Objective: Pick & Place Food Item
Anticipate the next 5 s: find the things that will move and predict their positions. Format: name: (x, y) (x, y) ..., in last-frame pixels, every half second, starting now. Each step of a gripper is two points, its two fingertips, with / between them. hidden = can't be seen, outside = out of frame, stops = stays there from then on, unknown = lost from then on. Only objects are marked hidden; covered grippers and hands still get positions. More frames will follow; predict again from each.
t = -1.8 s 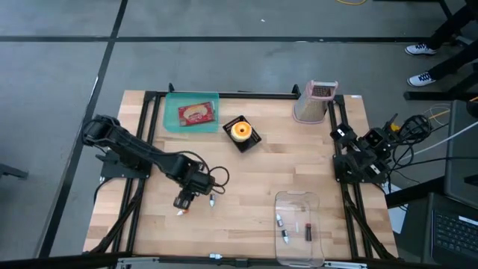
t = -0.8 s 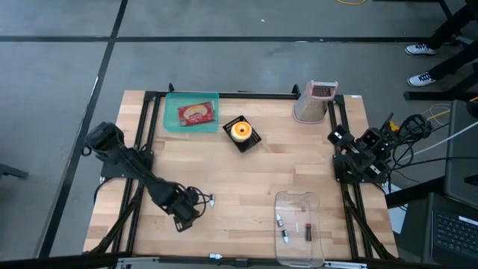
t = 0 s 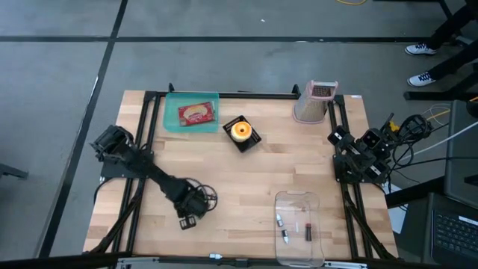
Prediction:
small orange bottle: hidden (238, 180) (272, 169) (292, 206) (288, 229) (285, 226) stops
robot's left gripper: (186, 210)/(186, 212) (235, 184)/(236, 185) (273, 172)/(273, 174) (294, 213)/(293, 214) (298, 211)/(294, 218) (285, 176)/(281, 182) (239, 170)/(231, 177) (222, 191)/(215, 197) (221, 199)/(214, 204) (211, 199)/(205, 203) (211, 202)/(209, 204)

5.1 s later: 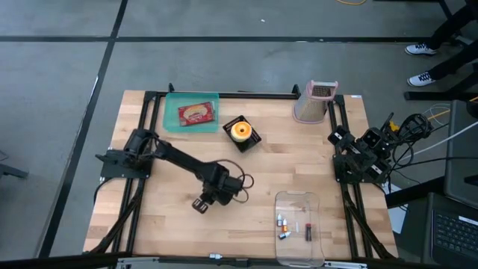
small black bottle: hidden hidden (281, 189) (294, 214) (291, 217) (293, 212) stops
robot's left gripper: (211, 202)/(210, 204) (259, 180)/(258, 182) (284, 190)/(283, 192) (301, 216)/(300, 217) (303, 212)/(299, 218) (305, 186)/(301, 191) (244, 160)/(241, 168) (225, 192)/(225, 201) (214, 213)/(215, 222) (219, 234)/(219, 244) (214, 249)/(213, 259)

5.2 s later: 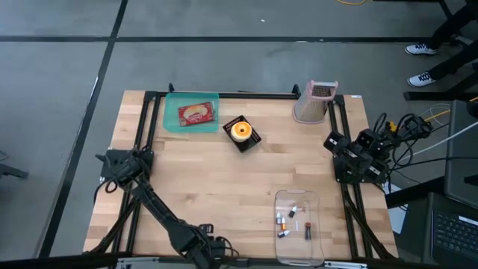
robot's left gripper: (212, 251)/(211, 262) (217, 252)/(217, 262) (216, 251)/(216, 261) (219, 251)/(219, 255) (222, 248)/(222, 251) (242, 219)/(242, 222) (289, 196)/(289, 199) (293, 203)/(293, 206) (298, 202)/(297, 208) (296, 174)/(290, 181) (197, 123)/(182, 136)
robot's right gripper: (348, 161)/(337, 153) (347, 162)/(336, 154) (344, 164)/(333, 156) (344, 164)/(333, 156) (343, 164)/(332, 156) (344, 165)/(333, 158) (345, 165)/(333, 157) (344, 165)/(333, 157) (343, 163)/(332, 155) (363, 170)/(350, 161) (412, 188)/(397, 181)

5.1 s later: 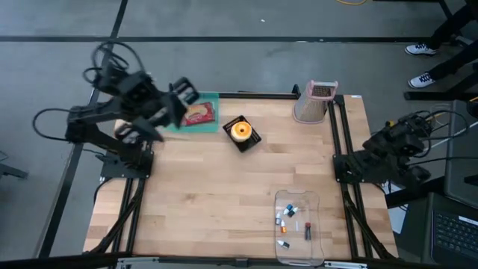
robot's left gripper: (178, 125)/(163, 137) (160, 145)/(146, 152) (166, 145)/(153, 152) (126, 134)/(117, 144) (145, 155)/(139, 162) (175, 162)/(169, 167) (191, 143)/(191, 149) (194, 147)/(195, 153) stops
robot's right gripper: (414, 192)/(401, 185) (406, 194)/(391, 188) (377, 169)/(364, 159) (353, 169)/(343, 157) (340, 176)/(333, 165) (327, 184)/(319, 175) (315, 191)/(309, 182) (311, 196)/(305, 187) stops

